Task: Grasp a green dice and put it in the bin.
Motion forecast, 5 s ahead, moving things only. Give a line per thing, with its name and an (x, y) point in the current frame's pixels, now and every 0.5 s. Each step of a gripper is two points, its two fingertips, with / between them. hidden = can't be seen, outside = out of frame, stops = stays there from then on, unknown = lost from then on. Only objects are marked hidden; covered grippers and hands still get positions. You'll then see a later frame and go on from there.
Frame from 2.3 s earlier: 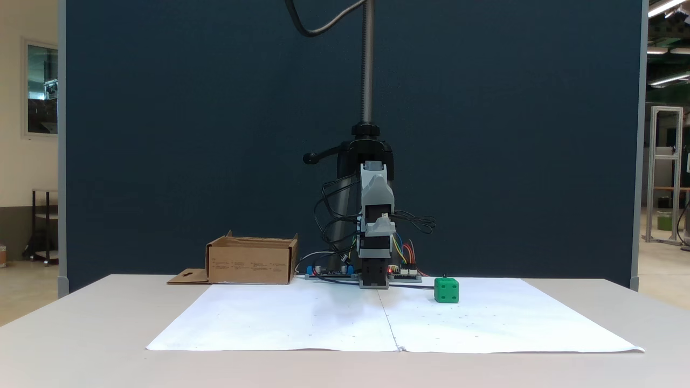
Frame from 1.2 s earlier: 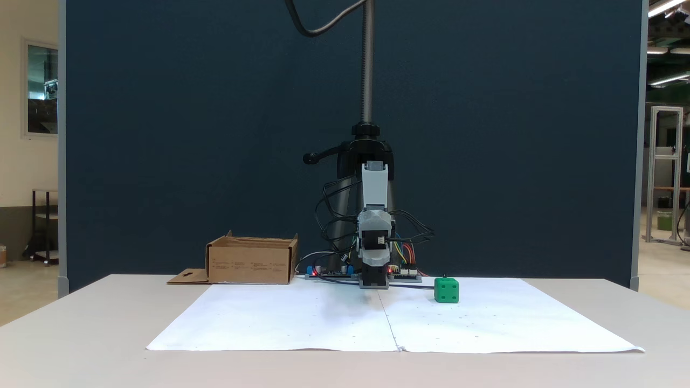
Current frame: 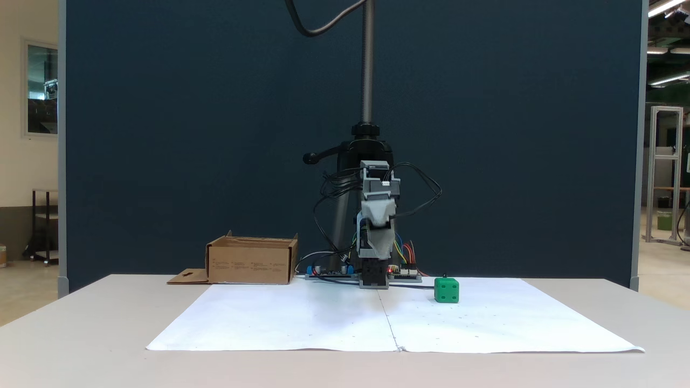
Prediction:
gripper: (383, 222)/(385, 247) (403, 247)/(404, 252) (414, 253)/(411, 251) (432, 264)/(430, 261) (441, 272)/(435, 268) (443, 282)/(439, 276) (445, 291)/(440, 284) (444, 298)/(439, 292) (452, 298)/(446, 293) (448, 306)/(442, 299) (446, 307)/(441, 301)

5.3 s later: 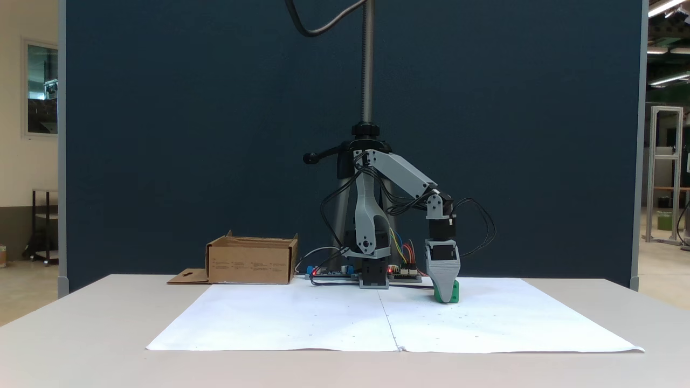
green dice: (446, 290) (442, 288) (431, 279) (374, 259) (278, 221) (260, 234) hidden hidden hidden hidden hidden
gripper: (445, 307)/(441, 301) (444, 306)/(442, 302) (443, 303)/(442, 300) (365, 275)/(377, 280) (243, 213)/(255, 225) (240, 235)/(252, 243) (237, 248)/(255, 257) (222, 214)/(236, 229) (212, 199)/(232, 219) (314, 206)/(326, 231) (367, 245)/(370, 270)

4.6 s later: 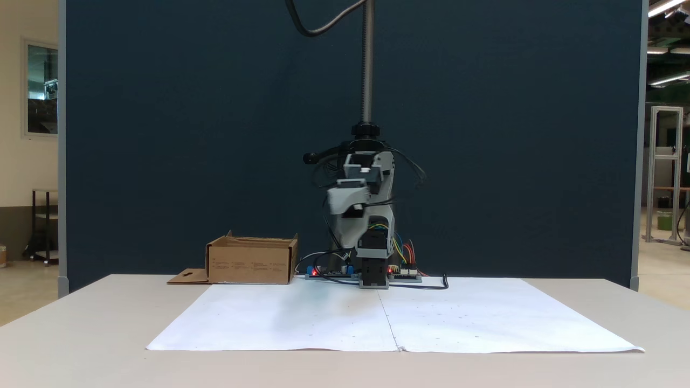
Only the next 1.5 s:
gripper: (336, 212)/(345, 237) (369, 252)/(372, 276) (380, 251)/(381, 280) (383, 225)/(383, 259)

